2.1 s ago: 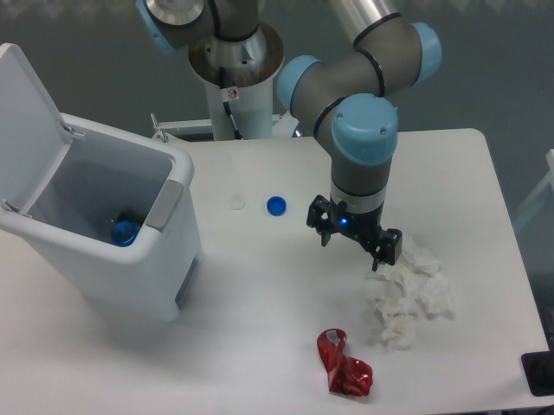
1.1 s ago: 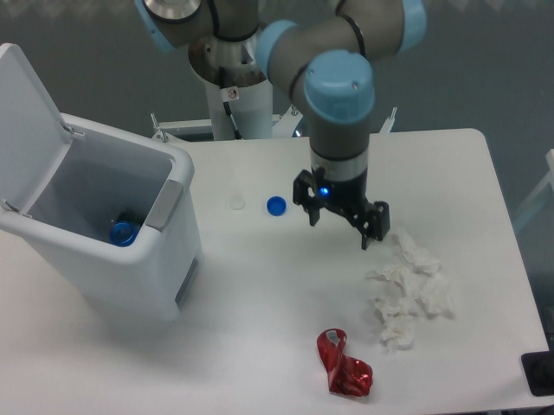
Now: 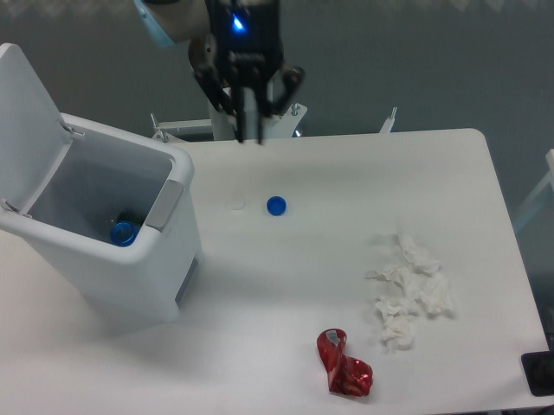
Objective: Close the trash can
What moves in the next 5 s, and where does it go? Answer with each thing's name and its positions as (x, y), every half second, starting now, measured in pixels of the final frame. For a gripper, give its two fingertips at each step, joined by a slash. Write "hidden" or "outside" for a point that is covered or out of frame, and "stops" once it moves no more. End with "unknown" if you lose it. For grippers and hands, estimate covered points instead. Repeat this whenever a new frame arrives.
white trash can lid: (23, 131) (23, 131) (23, 131) (23, 131) (23, 131) (24, 132) (25, 132) (26, 133) (29, 137) (40, 145) (51, 153)
gripper: (255, 140)/(248, 140) (142, 76)/(142, 76) (56, 49)/(56, 49) (12, 25)/(12, 25) outside outside (3, 62)/(3, 62) (2, 60)/(2, 60) (21, 73)/(21, 73) (59, 86)/(59, 86) (80, 114)/(80, 114)

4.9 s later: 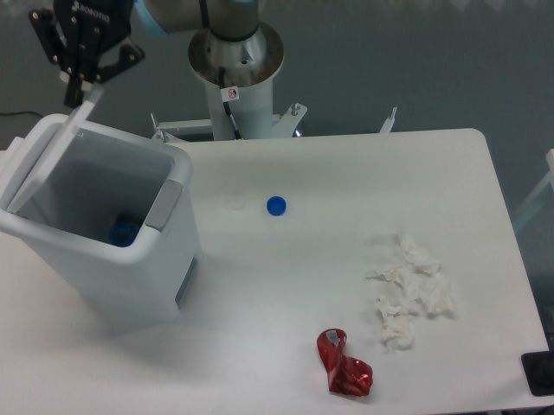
white trash can lid: (48, 150) (62, 162) (72, 169) (79, 177) (82, 181) (84, 183) (84, 183) (85, 183) stops
gripper: (75, 105)/(75, 105) (92, 130)/(92, 130) (111, 149)/(111, 149) (132, 177)/(132, 177) (141, 192)/(141, 192) (145, 197)/(145, 197) (147, 198)/(147, 198) (151, 200)/(151, 200) (154, 204)/(154, 204) (162, 199)/(131, 189) (279, 214)/(215, 201)

